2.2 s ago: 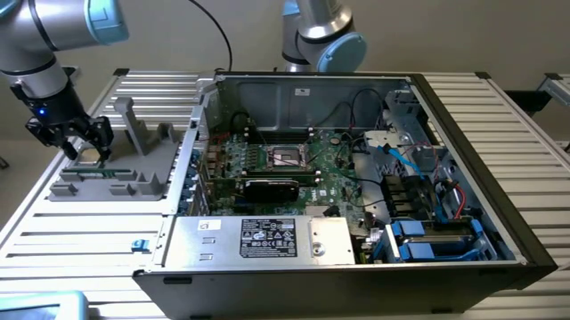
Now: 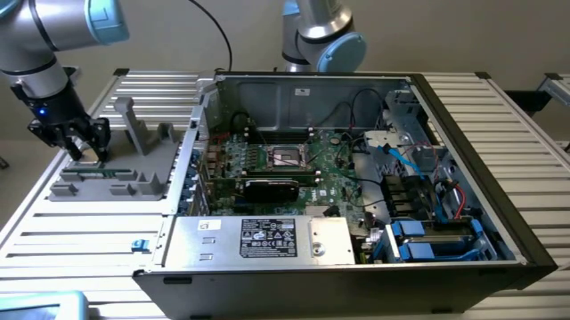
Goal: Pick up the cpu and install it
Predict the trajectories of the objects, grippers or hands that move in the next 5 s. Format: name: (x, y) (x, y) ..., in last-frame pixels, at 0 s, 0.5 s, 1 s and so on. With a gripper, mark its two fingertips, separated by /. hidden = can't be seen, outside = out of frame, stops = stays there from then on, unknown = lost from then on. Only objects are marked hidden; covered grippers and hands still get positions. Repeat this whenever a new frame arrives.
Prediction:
square silver CPU chip: (87, 156) (83, 148) (78, 140) (74, 132) (69, 123) (64, 114) (61, 104) (63, 96) (65, 87) (67, 79) (71, 72)
gripper: (102, 157)/(80, 158) (97, 150)/(75, 151) (92, 142)/(69, 142) (87, 133)/(63, 133) (83, 124)/(58, 125) (79, 115)/(53, 115) (75, 105)/(49, 105) (74, 95)/(47, 95) (76, 84)/(48, 84) (82, 79)/(54, 79) (88, 75)/(60, 75)

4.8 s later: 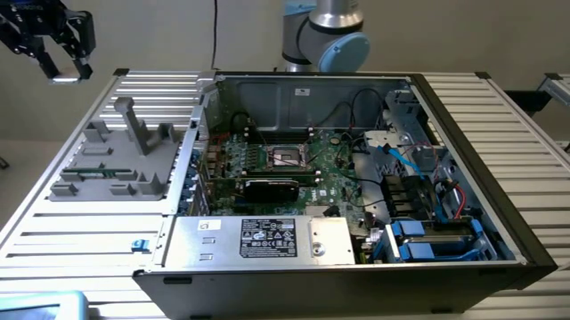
square silver CPU chip: (69, 74) (75, 70) (82, 69) (91, 68) (96, 67) (101, 67) (107, 66) (113, 66) (121, 66) (132, 66) (144, 66)
gripper: (86, 76)/(57, 76) (92, 74)/(64, 73) (100, 72)/(71, 72) (109, 70)/(80, 70) (117, 70)/(88, 69) (118, 70)/(89, 69) (120, 70)/(91, 69) (130, 69)/(101, 69) (139, 69)/(111, 69) (148, 69)/(120, 69) (159, 70)/(131, 69)

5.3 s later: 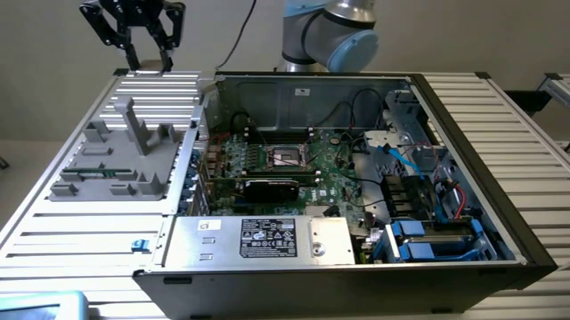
square silver CPU chip: (151, 66) (161, 66) (175, 65) (189, 65) (199, 65) (209, 65) (219, 65) (230, 64) (240, 64) (250, 64) (258, 64)
gripper: (165, 70)/(137, 69) (178, 69)/(150, 68) (192, 69)/(164, 68) (204, 69)/(176, 68) (213, 68)/(186, 68) (223, 68)/(195, 68) (233, 68)/(206, 68) (244, 68)/(217, 68) (254, 68)/(227, 68) (263, 67)/(236, 68) (272, 67)/(246, 68)

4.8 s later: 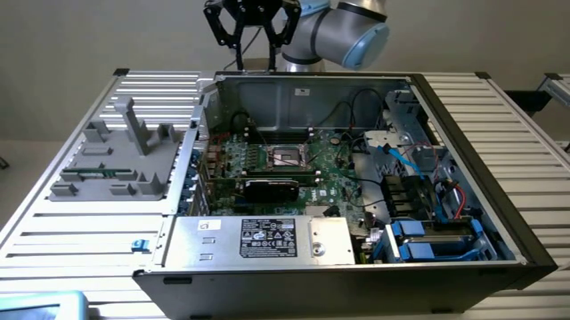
square silver CPU chip: (256, 64) (262, 64) (267, 64) (271, 63) (276, 63) (280, 62) (283, 62) stops
gripper: (269, 67)/(242, 68) (276, 67)/(250, 68) (280, 67)/(254, 67) (284, 66)/(258, 67) (289, 66)/(263, 66) (293, 65)/(267, 65) (297, 64)/(271, 64) stops

